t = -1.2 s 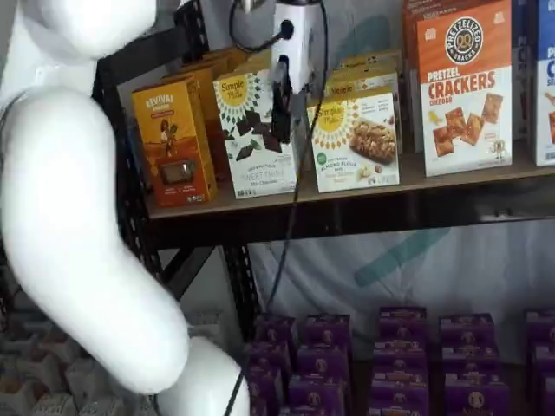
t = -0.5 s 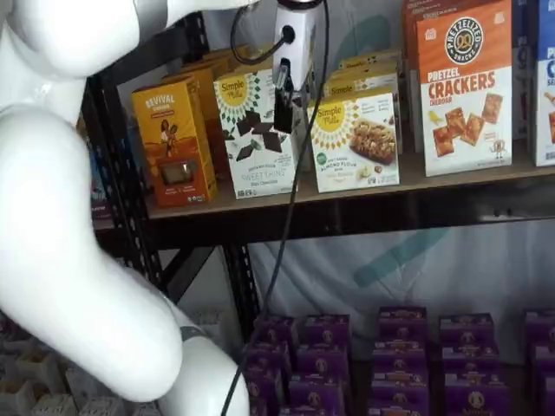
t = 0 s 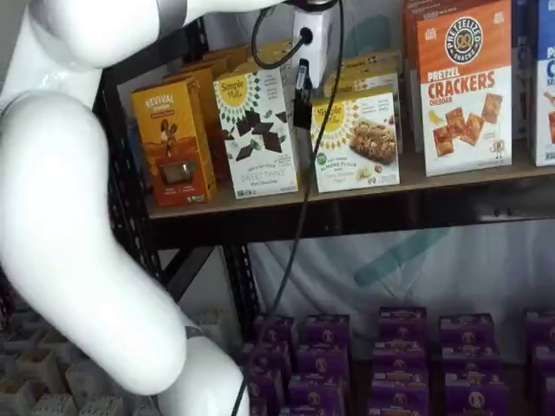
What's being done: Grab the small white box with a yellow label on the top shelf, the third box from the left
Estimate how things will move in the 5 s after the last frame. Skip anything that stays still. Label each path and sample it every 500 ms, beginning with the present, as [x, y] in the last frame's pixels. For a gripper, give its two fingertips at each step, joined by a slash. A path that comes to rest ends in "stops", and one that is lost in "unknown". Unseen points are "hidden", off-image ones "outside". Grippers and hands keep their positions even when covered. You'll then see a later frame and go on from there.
white and yellow almond flour bar box: [355, 141] [355, 141] [355, 141] [355, 141] [355, 141] [355, 141] [354, 141] [354, 141] [351, 142] [347, 142] [343, 142]
gripper: [303, 125]/[316, 88] [321, 132]/[331, 95] [326, 137]/[335, 105] [326, 142]/[334, 117] [326, 142]/[334, 119] [325, 139]/[331, 122] [324, 137]/[330, 121] [324, 135]/[328, 123] [325, 134]/[329, 124] [326, 135]/[329, 126] [314, 133]/[318, 124]

